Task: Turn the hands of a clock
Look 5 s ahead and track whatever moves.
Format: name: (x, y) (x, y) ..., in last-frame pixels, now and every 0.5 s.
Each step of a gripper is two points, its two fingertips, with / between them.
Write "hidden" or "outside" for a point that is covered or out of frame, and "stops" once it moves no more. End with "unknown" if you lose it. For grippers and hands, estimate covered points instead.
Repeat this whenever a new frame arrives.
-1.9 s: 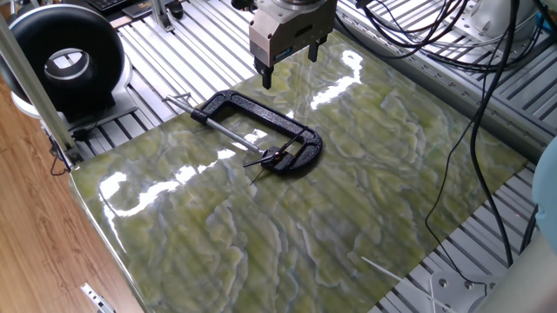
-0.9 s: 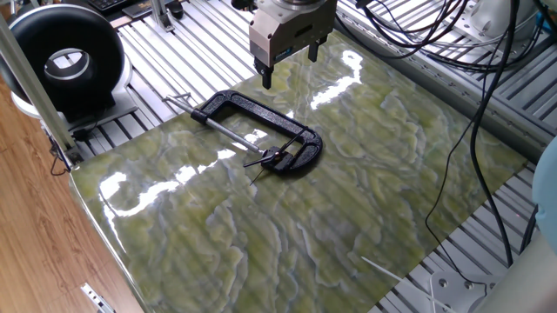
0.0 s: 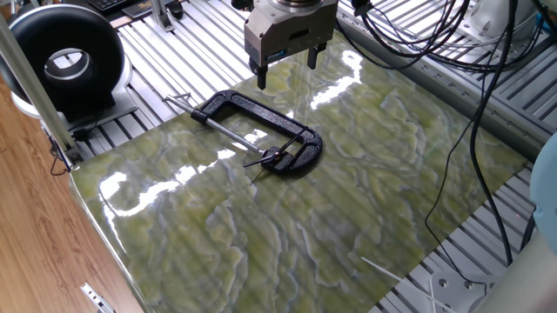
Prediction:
gripper: (287, 78)/(290, 77) (286, 79)/(289, 78) (286, 80)/(290, 78) (287, 80)/(290, 79) (288, 81)/(291, 79) (287, 81)/(291, 80) (287, 82)/(290, 81) (287, 83)/(290, 82) (287, 83)/(290, 82) (290, 83)/(293, 82) (293, 88)/(296, 87)

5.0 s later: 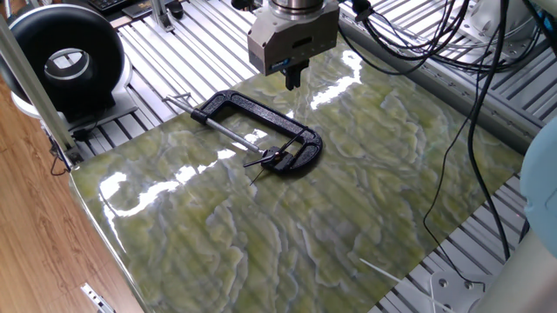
gripper: (293, 88)/(296, 87) (288, 87)/(291, 86) (280, 81)/(283, 80) (275, 87)/(278, 86) (273, 91)/(276, 89) (272, 100)/(275, 99) (276, 114)/(278, 113) (284, 125)/(286, 123) (291, 129)/(293, 128) stops

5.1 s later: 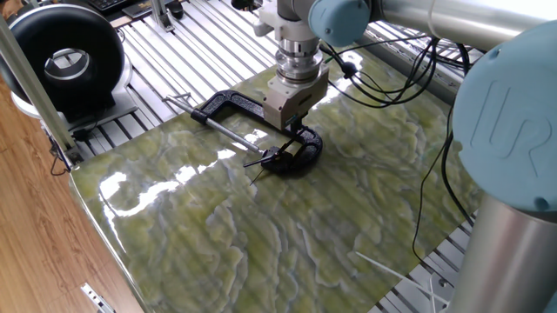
gripper: (294, 130)/(296, 129) (291, 132)/(294, 130) (292, 132)/(294, 131) (294, 133)/(296, 131) (295, 135)/(298, 133) (297, 137)/(299, 136) (300, 141)/(302, 139) (300, 142)/(303, 141) (299, 138)/(301, 137) (297, 134)/(299, 133) (293, 130)/(295, 128)

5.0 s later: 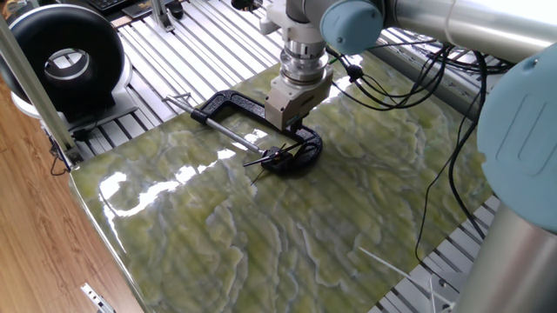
long black clock hand: (294, 146) (294, 146) (294, 146) (294, 146) (296, 147) (298, 150) (298, 153) (298, 155) (298, 158) stops
gripper: (293, 130)/(295, 128) (298, 132)/(300, 130) (303, 133)/(305, 131) (306, 134)/(309, 133) (309, 138)/(311, 137) (311, 143)/(313, 141) (314, 148)/(316, 146) (313, 152)/(315, 151) (312, 158)/(314, 156) (311, 162)/(313, 161) (311, 165)/(313, 163)

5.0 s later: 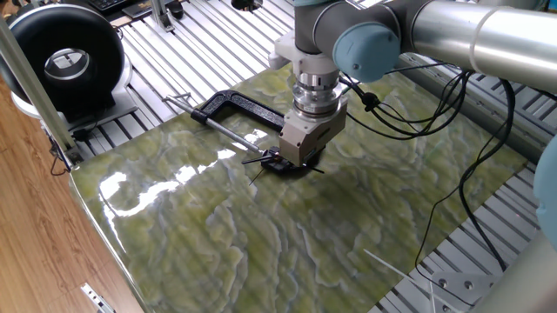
gripper: (311, 165)/(313, 163) (310, 167)/(312, 166) (309, 170)/(311, 168) (308, 171)/(310, 170) (307, 172)/(309, 170) (307, 172)/(309, 170) (306, 172)/(309, 170) (307, 171)/(309, 169) (306, 172)/(308, 171) stops

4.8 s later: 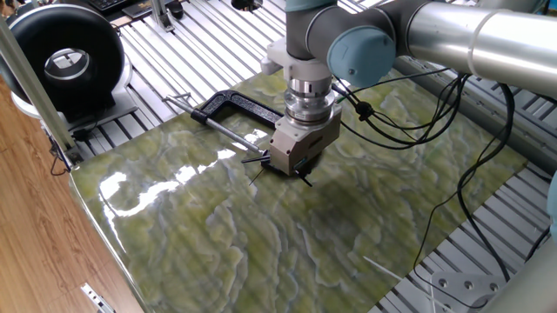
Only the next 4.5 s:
gripper: (304, 174)/(306, 172) (302, 175)/(305, 174) (304, 174)/(306, 172) (306, 165)/(308, 163) (290, 140)/(292, 138) (272, 126)/(274, 124) (260, 116)/(263, 115) (255, 115)/(257, 113) stops

